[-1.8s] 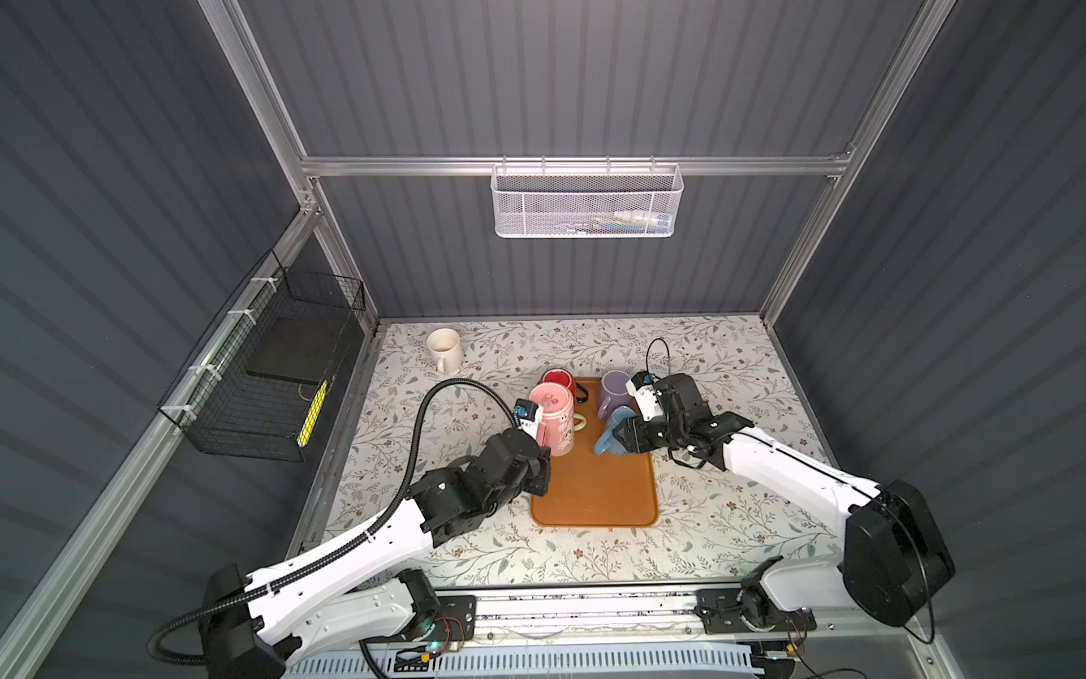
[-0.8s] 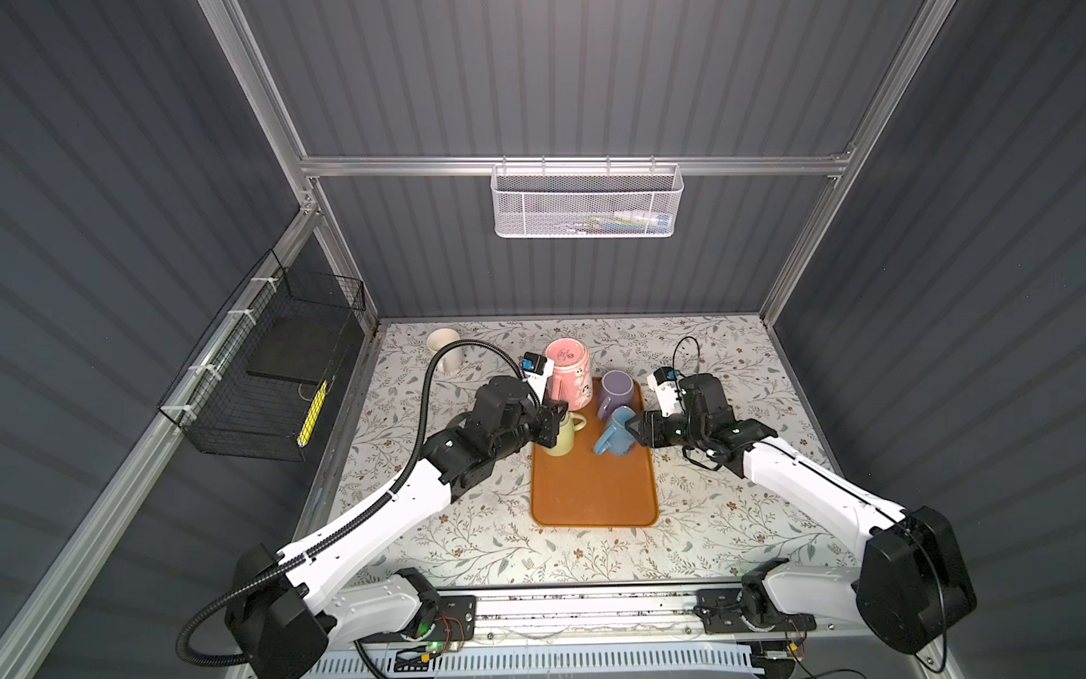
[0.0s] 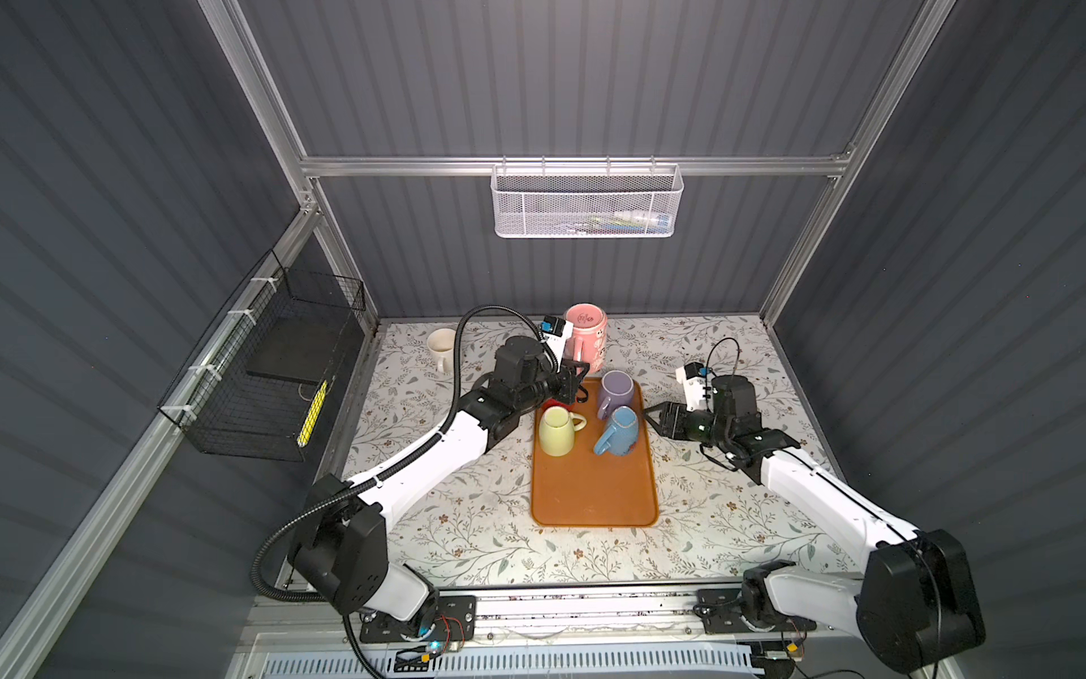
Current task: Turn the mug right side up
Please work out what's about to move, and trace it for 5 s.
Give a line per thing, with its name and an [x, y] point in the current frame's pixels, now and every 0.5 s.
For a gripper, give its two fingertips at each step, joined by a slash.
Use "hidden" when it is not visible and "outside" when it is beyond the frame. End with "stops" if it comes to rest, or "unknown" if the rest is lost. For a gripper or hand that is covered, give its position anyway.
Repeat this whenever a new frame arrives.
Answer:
pink patterned mug: [585, 339] [575, 334] [585, 328] [597, 317] [603, 298] [604, 295] [599, 293] [593, 289] [591, 292] [590, 297] [589, 301]
robot's left gripper: [582, 363]/[587, 365] [589, 356]/[593, 358] [603, 350]/[606, 351] [615, 342]/[617, 343] [624, 323]/[625, 324] [626, 322]/[627, 323] [626, 316]/[628, 317] [625, 312]/[626, 313] [614, 316]/[614, 317] stops
robot's right gripper: [645, 412]/[659, 414] [638, 399]/[649, 402] [636, 399]/[645, 403] [632, 385]/[636, 392] [629, 351]/[626, 357] [630, 326]/[624, 332] [619, 322]/[612, 331] [618, 309]/[610, 318] stops

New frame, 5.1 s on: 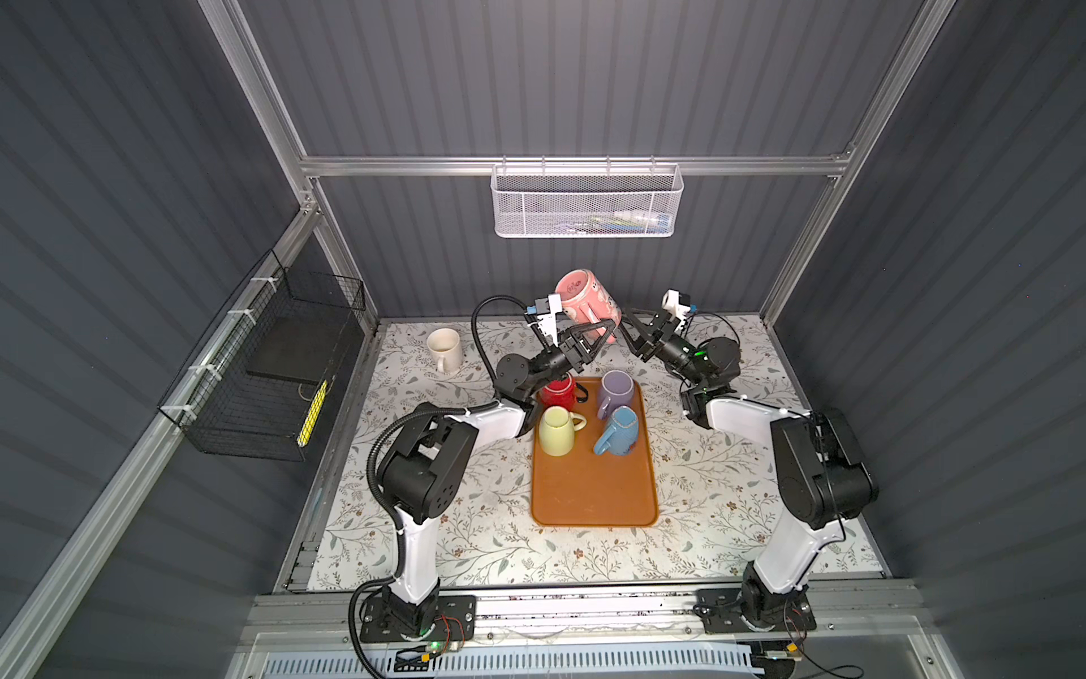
pink patterned mug: [589, 302] [585, 292] [585, 287] [590, 287] [597, 290] [604, 293] [606, 296] [604, 305] [601, 317] [600, 324] [603, 332]
robot's left gripper: [610, 320]/[610, 321] [605, 306]/[605, 306] [608, 306]/[608, 307] [611, 303]/[610, 304] [617, 314]/[617, 315] [618, 322]/[618, 322] [615, 329]/[616, 329] [613, 337]/[615, 336] [609, 348]/[613, 346] [605, 354]/[613, 351] [599, 358]/[609, 354]
robot's right gripper: [622, 308]/[615, 318] [617, 288]/[609, 296] [603, 296]/[598, 302] [602, 287]/[597, 291] [610, 272]/[605, 273] [613, 280]/[611, 282] [611, 289]/[610, 290] [608, 300]/[607, 300] [602, 310]/[602, 311] [599, 317]/[600, 318] [602, 321]/[603, 322]

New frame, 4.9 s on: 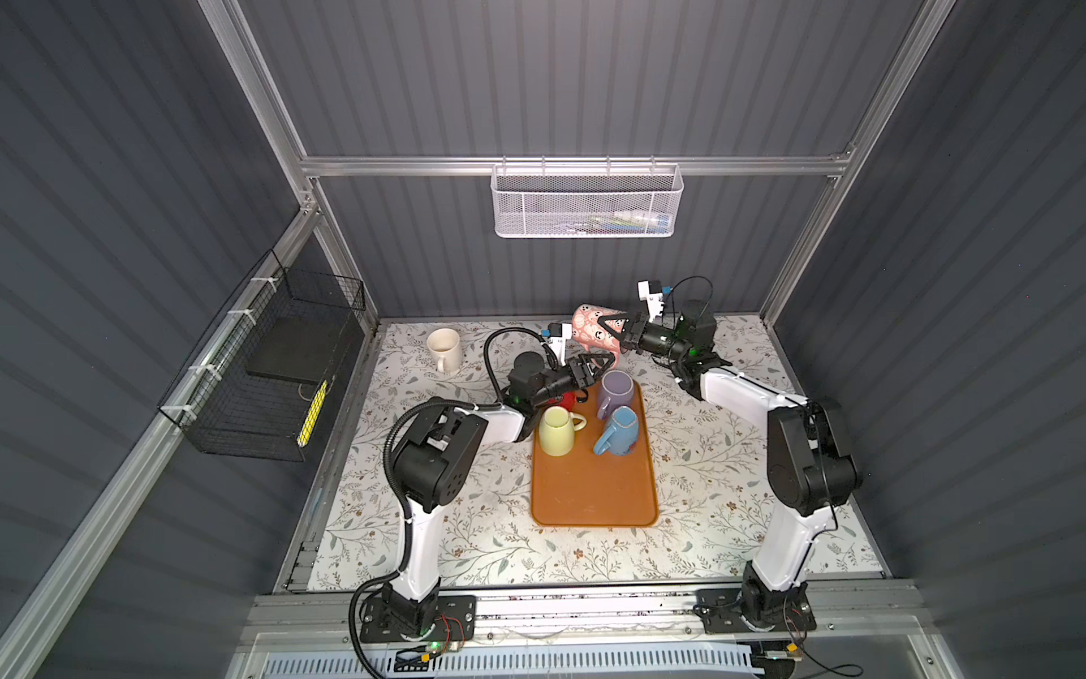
pink patterned mug: [599, 329] [618, 343] [622, 348] [633, 343] [660, 342] [680, 348] [686, 353] stops
robot's left gripper: [602, 358]/[612, 354] [588, 332]/[601, 333] [577, 336]/[596, 339] [555, 343]/[579, 349] [538, 349]/[564, 357] [537, 352]/[563, 363] [525, 366]/[552, 377] [516, 369]/[544, 380] stops
robot's right gripper: [599, 321]/[600, 322] [613, 331]/[614, 333] [615, 338]/[617, 339] [624, 331]/[627, 331] [643, 331]/[645, 331] [665, 332]/[668, 332] [668, 344]/[670, 344] stops

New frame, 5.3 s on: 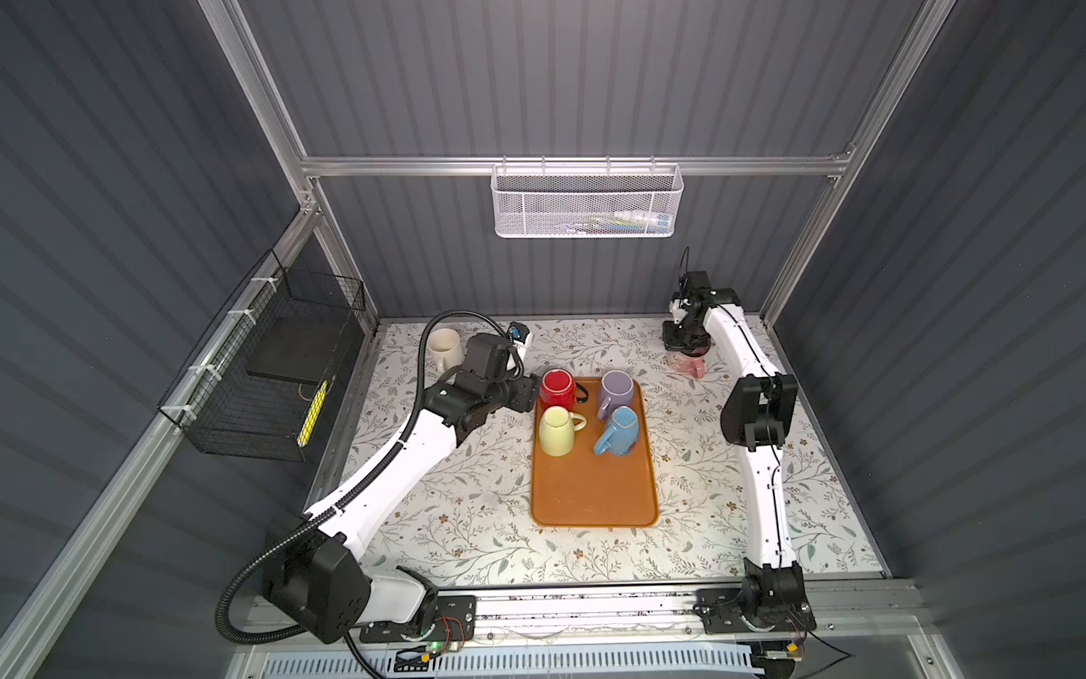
robot's left gripper: [510, 372]/[538, 382] [510, 373]/[538, 383] [510, 373]/[538, 383] [510, 373]/[539, 383] [513, 374]/[542, 385] [533, 386]/[558, 400] [559, 405]/[582, 422] [576, 413]/[597, 429] [587, 427]/[607, 443] [593, 430]/[612, 447] [601, 436]/[620, 452]
robot's right gripper: [669, 348]/[671, 348] [666, 341]/[675, 341] [665, 335]/[678, 335] [662, 333]/[684, 334] [670, 309]/[694, 308] [664, 364]/[691, 360] [655, 432]/[678, 429] [657, 419]/[678, 418] [665, 414]/[687, 414] stops

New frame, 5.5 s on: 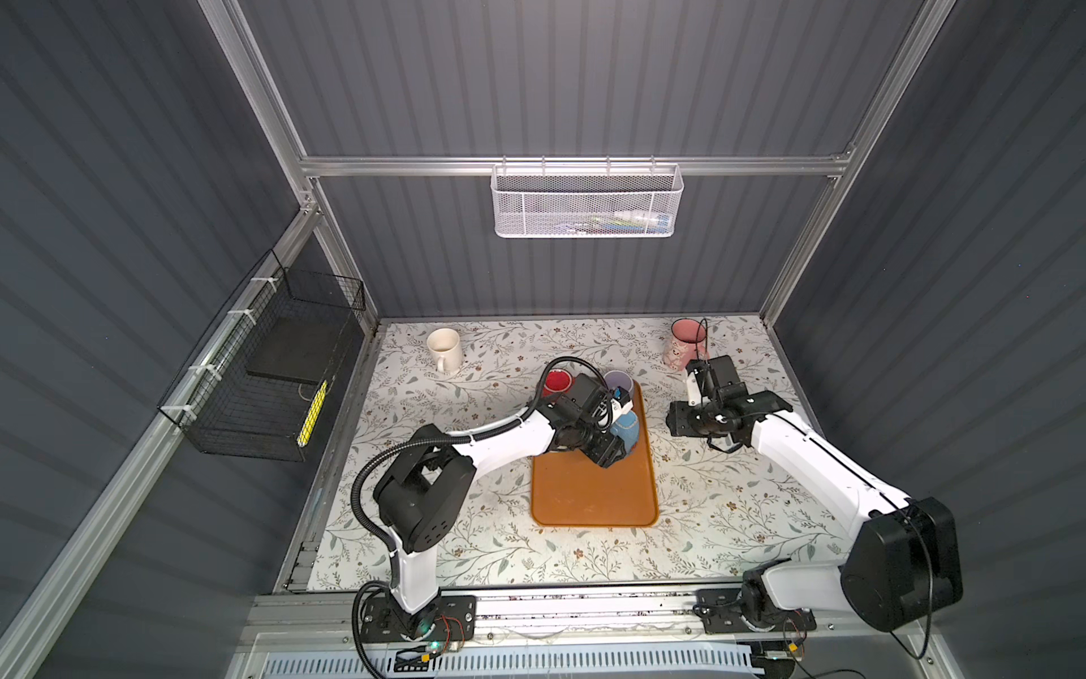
robot's left gripper: [606, 439]/[625, 455] [615, 445]/[634, 460] [626, 448]/[646, 463] [618, 443]/[638, 456] [579, 403]/[598, 413] [535, 391]/[556, 401] [520, 398]/[542, 407] stops
robot's right gripper: [668, 421]/[689, 421] [670, 422]/[692, 423] [673, 421]/[695, 423] [673, 422]/[695, 423] [645, 447]/[666, 447] [628, 455]/[650, 455] [626, 457]/[649, 456] [623, 459]/[646, 458] [617, 460]/[640, 459] stops

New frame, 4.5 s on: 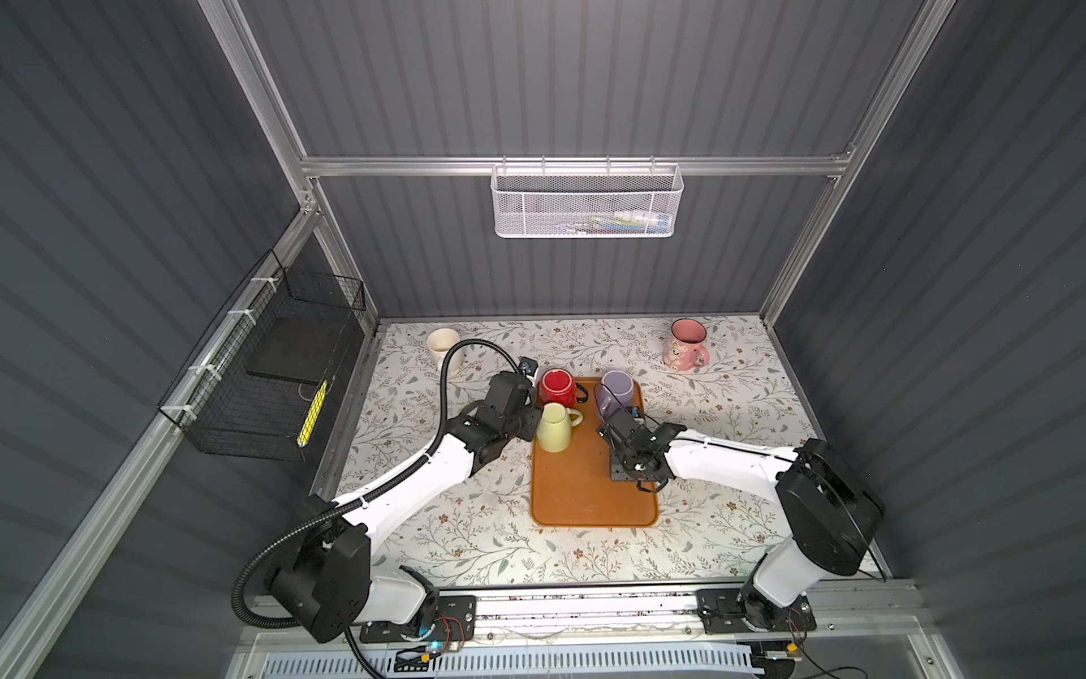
blue mug: hidden hidden hidden [640, 435] [641, 425] [648, 407] [652, 384] [647, 368] [635, 359] [621, 356] [615, 354]
robot's left gripper: [513, 400]/[536, 408] [513, 400]/[535, 408] [514, 400]/[536, 408] [516, 399]/[539, 407] [522, 394]/[545, 401] [525, 383]/[547, 389] [531, 375]/[551, 379] [541, 362]/[555, 365] [562, 362]/[573, 367] [590, 362]/[597, 367] [604, 357]/[608, 360]
robot's right gripper: [617, 466]/[638, 467] [623, 465]/[634, 466] [626, 465]/[631, 465] [638, 457]/[643, 458] [640, 447]/[645, 448] [645, 432]/[650, 432] [648, 408]/[651, 409] [643, 385]/[645, 386] [629, 379]/[631, 379] [615, 385]/[617, 385] [606, 385]/[608, 385]

